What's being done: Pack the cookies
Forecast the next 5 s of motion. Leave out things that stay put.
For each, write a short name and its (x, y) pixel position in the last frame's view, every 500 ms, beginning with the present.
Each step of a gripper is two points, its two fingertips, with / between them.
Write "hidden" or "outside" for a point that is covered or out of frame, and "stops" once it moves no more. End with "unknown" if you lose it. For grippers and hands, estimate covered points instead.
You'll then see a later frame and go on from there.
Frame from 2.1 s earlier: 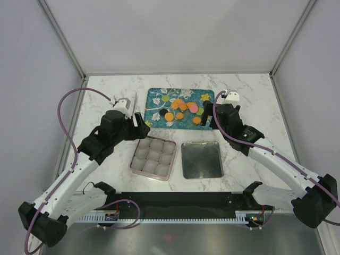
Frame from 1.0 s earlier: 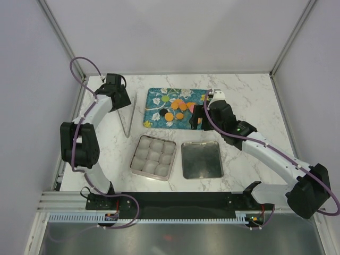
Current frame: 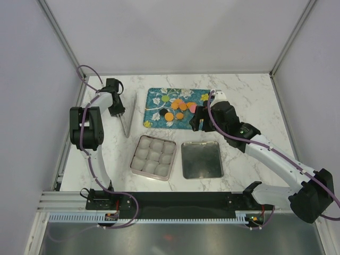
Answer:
metal tongs: (126, 113) (134, 107) (146, 96) (158, 85) (158, 78) (161, 78) (163, 78) (163, 78) (165, 78) (166, 80) (169, 82)
robot's left gripper: (117, 116)/(121, 115) (122, 112)/(122, 112) (128, 85)/(128, 85) (159, 82)/(159, 82) (164, 73)/(164, 73) (168, 73)/(168, 73) (170, 72)/(170, 72) (169, 73)/(169, 73) (170, 74)/(169, 74) (170, 75)/(168, 73) (159, 68)/(156, 65)
robot's right gripper: (191, 122)/(205, 120) (187, 123)/(202, 121) (174, 113)/(188, 109) (163, 102)/(170, 96) (164, 98)/(170, 91) (158, 99)/(163, 93) (158, 94)/(163, 90) (158, 93)/(163, 90) (159, 92)/(163, 91) (161, 93)/(165, 91) (165, 94)/(168, 93)

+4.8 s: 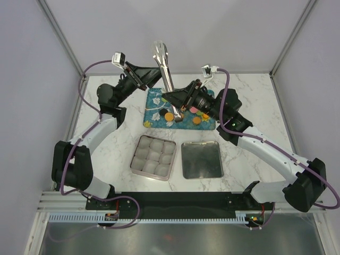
metal tongs: (168, 82) (172, 83) (182, 92) (189, 103) (196, 111) (201, 117) (203, 124) (204, 127) stops
robot's left gripper: (164, 71)/(161, 68) (152, 69)/(150, 65) (146, 92)/(150, 87) (139, 113)/(146, 111) (141, 124)/(148, 124) (139, 128)/(147, 129) (139, 130)/(147, 131) stops
robot's right gripper: (163, 94)/(167, 92) (168, 96)/(172, 94) (179, 103)/(186, 102) (187, 114)/(194, 112) (197, 117)/(205, 116) (199, 123)/(206, 122) (203, 133)/(210, 131) (203, 135)/(211, 133) stops

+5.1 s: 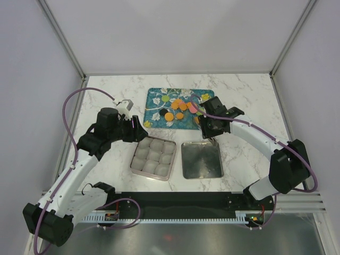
metal tongs: (205, 129) (203, 125) (180, 127) (166, 143) (159, 148) (159, 148) (158, 149) (168, 133) (188, 121) (189, 124) (188, 125)
round orange cookie: (197, 120) (194, 115) (168, 114) (153, 133) (145, 139) (145, 140) (145, 143) stops
robot's left gripper: (139, 133)/(147, 133) (138, 132)/(147, 133) (128, 125)/(137, 125) (115, 125)/(125, 122) (117, 126)/(126, 124) (118, 126)/(127, 124) stops
robot's right gripper: (204, 137)/(211, 135) (203, 133)/(209, 131) (182, 134)/(187, 131) (164, 155)/(169, 150) (162, 155)/(167, 150) (161, 155)/(167, 150) (161, 156)/(167, 150) (168, 142)/(174, 137) (189, 129)/(198, 126) (189, 132)/(198, 129) (189, 133)/(196, 130)

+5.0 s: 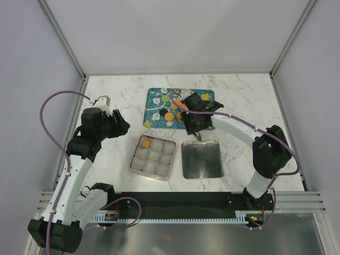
metal tongs: (188, 125) (188, 125) (174, 134) (170, 146) (172, 150) (172, 152) (171, 148) (172, 138) (178, 127) (179, 124) (179, 122)
small orange cookie: (180, 116) (179, 115) (162, 122) (156, 134) (156, 139) (157, 142) (157, 144) stops
robot's right gripper: (189, 133)/(196, 130) (189, 132)/(194, 129) (182, 131)/(188, 128) (173, 154)/(178, 150) (174, 158)/(179, 153) (175, 159)/(180, 155) (175, 161)/(182, 155) (179, 137)/(187, 133) (181, 132)/(189, 127) stops

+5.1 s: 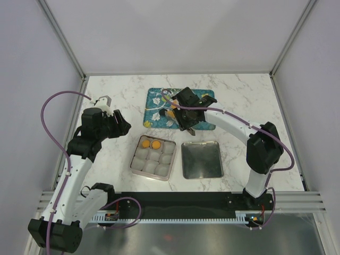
metal tongs: (180, 122) (182, 128) (184, 151) (184, 155) (184, 155) (184, 156) (188, 142) (202, 121) (212, 118) (211, 122) (211, 123)
round orange cookie: (171, 114) (168, 115) (169, 140) (169, 144) (169, 144) (170, 146) stops
robot's right gripper: (182, 129)/(187, 126) (182, 137)/(188, 134) (188, 161)/(193, 156) (186, 161)/(192, 156) (187, 162)/(193, 157) (186, 163)/(193, 157) (184, 155)/(191, 149) (206, 122)/(215, 120) (212, 129)/(220, 127) (210, 132)/(218, 130) (210, 131)/(217, 130)

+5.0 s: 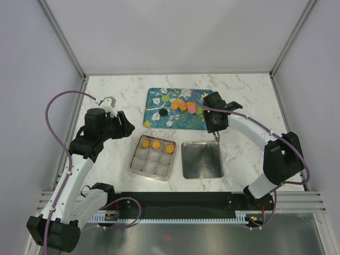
metal tongs: (211, 123) (211, 119) (185, 127) (162, 156) (159, 159) (158, 160) (157, 160) (160, 154) (183, 123) (197, 118) (193, 117)
orange fish-shaped cookie: (206, 112) (204, 106) (173, 112) (145, 145) (143, 150) (143, 151) (144, 151) (145, 153) stops
robot's right gripper: (210, 131)/(217, 130) (211, 126)/(217, 125) (187, 135)/(192, 132) (166, 163)/(170, 159) (164, 168)/(168, 164) (163, 167)/(167, 163) (162, 167)/(167, 161) (162, 165)/(167, 159) (188, 128)/(196, 125) (198, 127)/(206, 125) (195, 126)/(204, 123)

